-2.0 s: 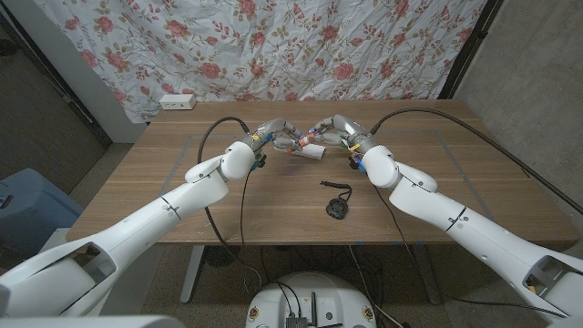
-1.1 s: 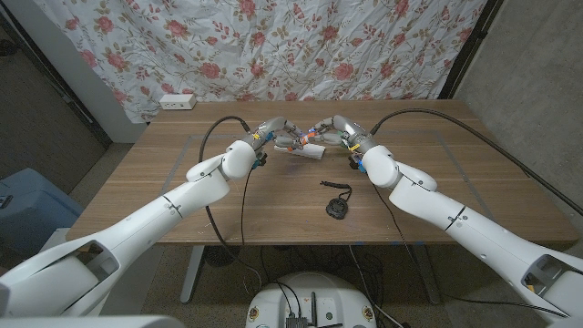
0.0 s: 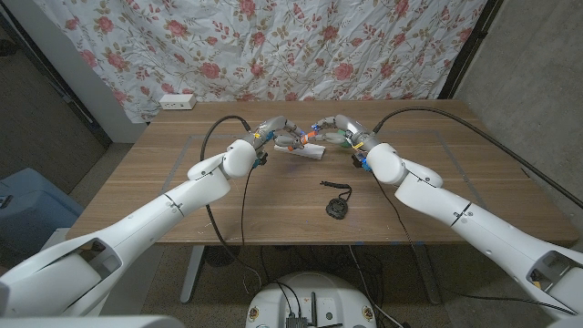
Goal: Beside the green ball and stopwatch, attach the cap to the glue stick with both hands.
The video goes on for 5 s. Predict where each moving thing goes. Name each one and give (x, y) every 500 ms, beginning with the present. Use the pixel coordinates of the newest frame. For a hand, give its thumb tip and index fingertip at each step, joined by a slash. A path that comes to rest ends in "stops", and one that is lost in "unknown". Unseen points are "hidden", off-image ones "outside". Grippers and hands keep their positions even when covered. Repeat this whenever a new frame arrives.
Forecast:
right robot hand: (313, 138)/(313, 127) (312, 138)/(315, 123) (310, 135)/(316, 119) (313, 132)/(317, 119) (316, 128)/(319, 119) (318, 126)/(320, 119) (319, 127)/(319, 121) (317, 129)/(316, 124) (314, 130)/(313, 127) (312, 132)/(310, 128) (309, 133)/(308, 128)

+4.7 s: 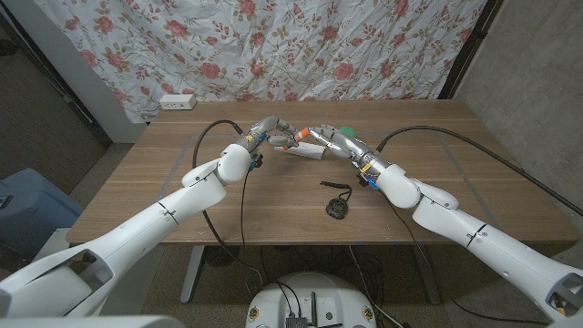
glue stick: (292, 141) (292, 141) (291, 142) (291, 142) (291, 142) (290, 142) (290, 141) (290, 142) (287, 143) (283, 145) (279, 146)
orange cap: (304, 132) (303, 132) (302, 132) (302, 132) (301, 133) (301, 133) (301, 133) (301, 134) (299, 136) (295, 138) (292, 141)
left robot hand: (291, 142)/(296, 133) (291, 142)/(295, 133) (291, 142)/(295, 133) (291, 142)/(295, 133) (290, 142)/(295, 133) (290, 141)/(294, 133) (290, 141)/(294, 132) (290, 142)/(295, 134) (287, 144)/(291, 135) (282, 145)/(287, 136) (277, 147)/(283, 138)
right robot hand: (311, 132)/(309, 128) (309, 133)/(307, 128) (307, 133)/(306, 128) (306, 132)/(305, 128) (306, 132)/(305, 128) (305, 132)/(304, 128) (306, 132)/(304, 128) (308, 133)/(307, 129) (318, 129)/(317, 126) (330, 125)/(327, 121) (342, 121)/(339, 117)

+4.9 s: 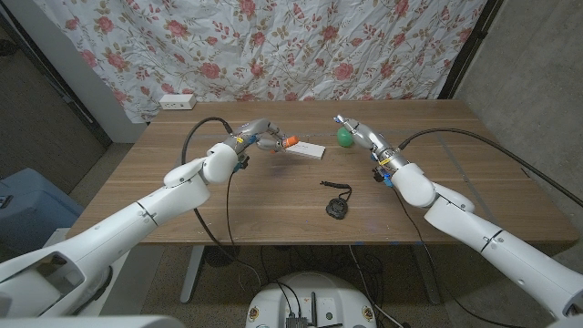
glue stick: (280, 146) (275, 149) (272, 150) (271, 152) (269, 155) (266, 159) (263, 162) (262, 165) stops
orange cap: (292, 140) (288, 145) (286, 149) (286, 152) (283, 156) (280, 160) (277, 163) stops
left robot hand: (278, 147)/(283, 138) (274, 149)/(280, 141) (272, 152)/(278, 144) (272, 154)/(277, 146) (271, 157)/(275, 149) (268, 161)/(272, 154) (266, 165)/(269, 158) (265, 168)/(268, 160) stops
right robot hand: (339, 121)/(336, 118) (355, 118)/(352, 113) (374, 117)/(369, 111) (388, 115)/(382, 113) (399, 115)/(390, 118) (400, 116)/(390, 120) (401, 118)/(390, 123) (401, 120)/(389, 126) (400, 121)/(387, 128) (399, 123)/(386, 130) (398, 125)/(385, 132)

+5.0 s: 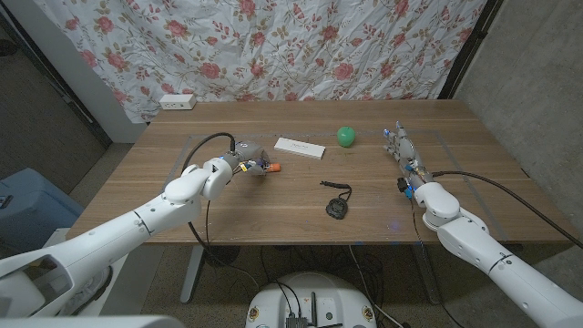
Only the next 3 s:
left robot hand: (264, 171)/(268, 161) (265, 171)/(268, 160) (266, 171)/(269, 158) (266, 169)/(269, 156) (267, 161)/(266, 149) (266, 153)/(263, 141) (261, 144)/(256, 135)

